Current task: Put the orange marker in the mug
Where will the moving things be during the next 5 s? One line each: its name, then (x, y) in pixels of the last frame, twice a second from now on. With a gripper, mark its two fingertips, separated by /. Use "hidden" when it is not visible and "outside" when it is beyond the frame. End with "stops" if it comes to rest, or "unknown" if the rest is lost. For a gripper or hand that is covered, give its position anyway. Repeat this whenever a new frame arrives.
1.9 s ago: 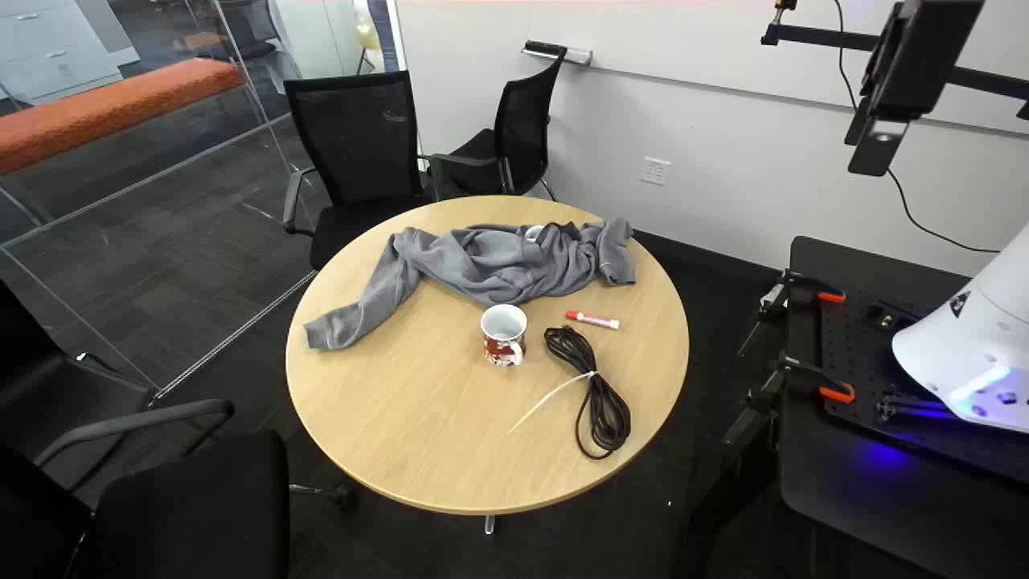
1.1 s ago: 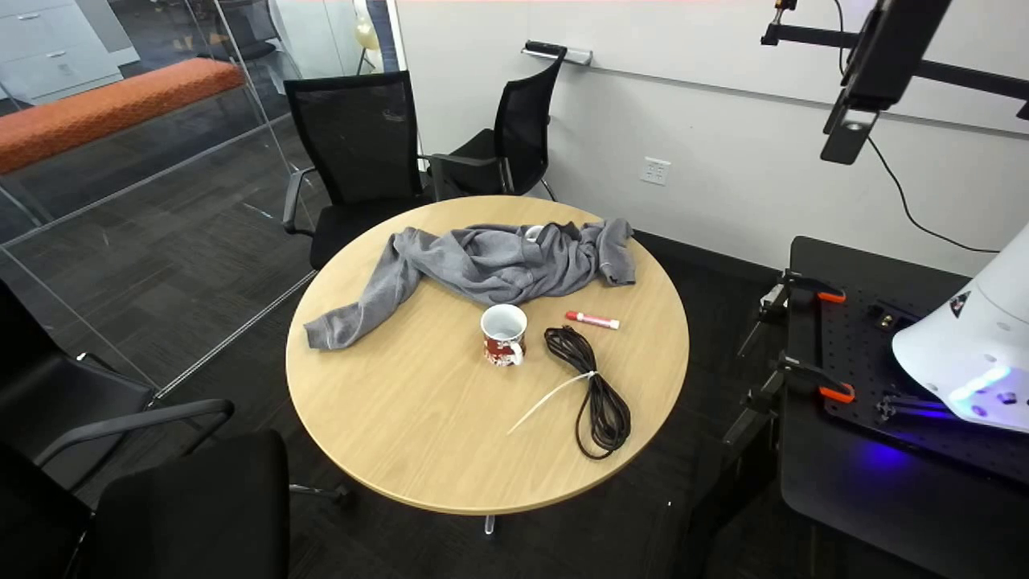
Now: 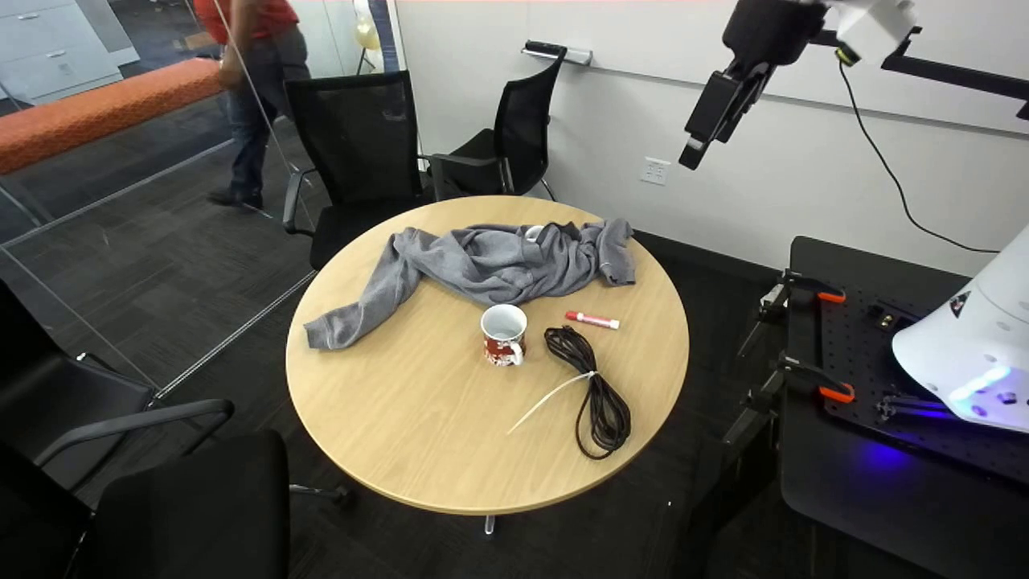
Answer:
gripper: (715, 139)/(687, 163) (688, 173)/(660, 199) (666, 203)/(639, 230) (659, 229)/(631, 253) (650, 257)/(620, 280) (639, 272)/(608, 293) (639, 270)/(608, 291) (625, 273)/(596, 295) (617, 278)/(595, 303) (610, 279)/(595, 306) (606, 285)/(593, 312)

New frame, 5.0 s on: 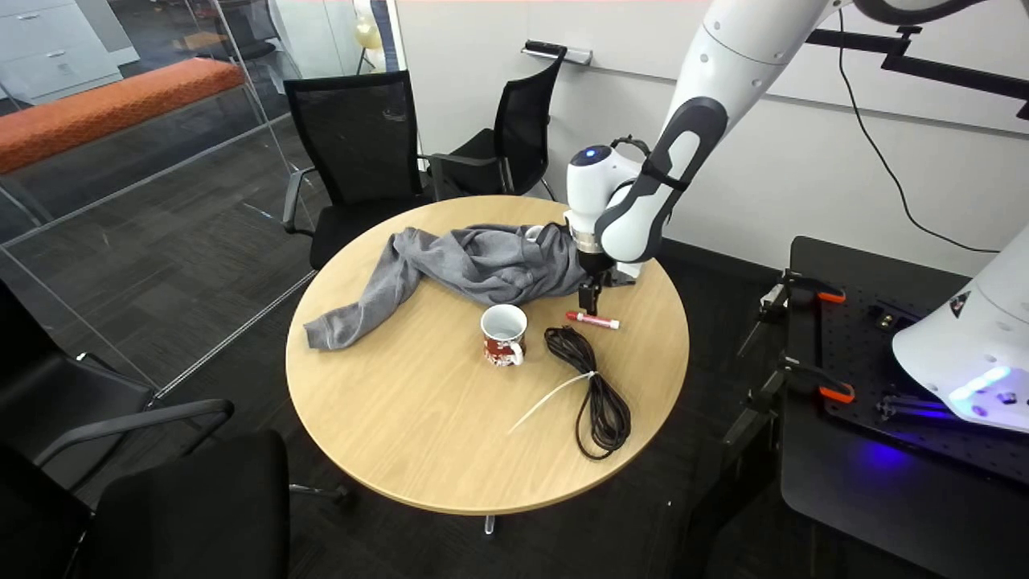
orange marker: (592, 320) (592, 320) (592, 320) (592, 320) (592, 320) (592, 319) (591, 318) (589, 318) (585, 316) (582, 307) (592, 282)
gripper: (606, 285)/(593, 312) (601, 290)/(588, 317) (599, 295)/(586, 322) (594, 303)/(587, 318) (594, 306)/(589, 316) (594, 306)/(586, 321) (589, 313)/(587, 319) (590, 311)/(586, 319) (585, 314)/(582, 319) (577, 301)/(574, 306) (587, 274)/(582, 279)

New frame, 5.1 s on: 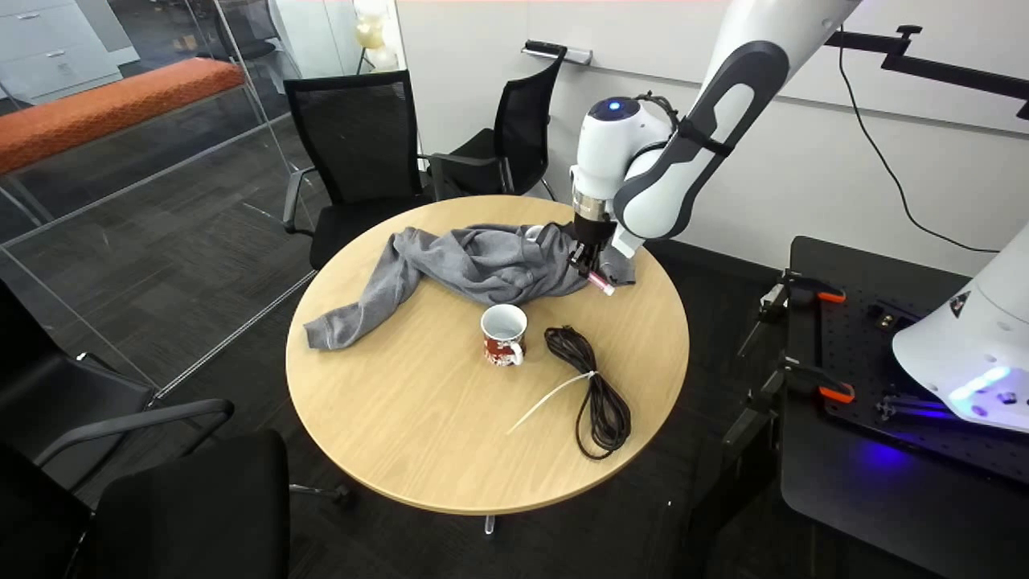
orange marker: (593, 278) (592, 241) (598, 209) (597, 203) (597, 196) (582, 207) (567, 217) (552, 227) (540, 237) (529, 255) (518, 277)
gripper: (588, 269)/(583, 275) (589, 230)/(583, 234) (596, 200)/(590, 205) (600, 190)/(594, 195) (593, 190)/(587, 195) (580, 189)/(578, 195) (569, 206)/(571, 212) (551, 225)/(555, 230) (545, 230)/(550, 235) (519, 254)/(526, 259) (514, 275)/(522, 280)

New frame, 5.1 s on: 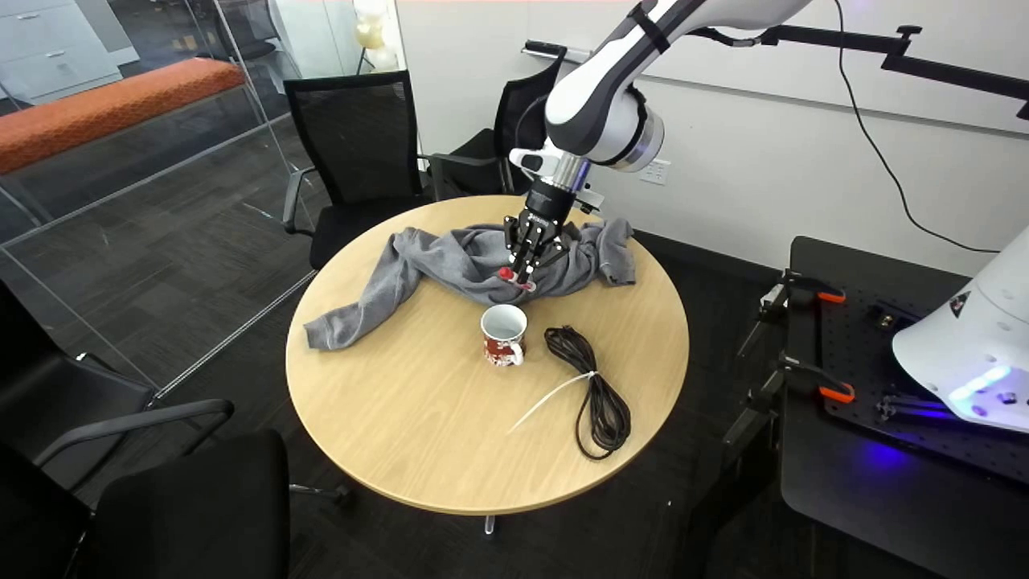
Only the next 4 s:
orange marker: (516, 280) (510, 289) (503, 299) (496, 307) (494, 309) (498, 320) stops
gripper: (514, 277)/(521, 282) (506, 287)/(513, 291) (498, 296)/(505, 300) (493, 304)/(500, 309) (492, 305)/(498, 310) (485, 297)/(503, 309) (473, 283)/(506, 304) (464, 248)/(500, 274) (486, 210)/(525, 244)

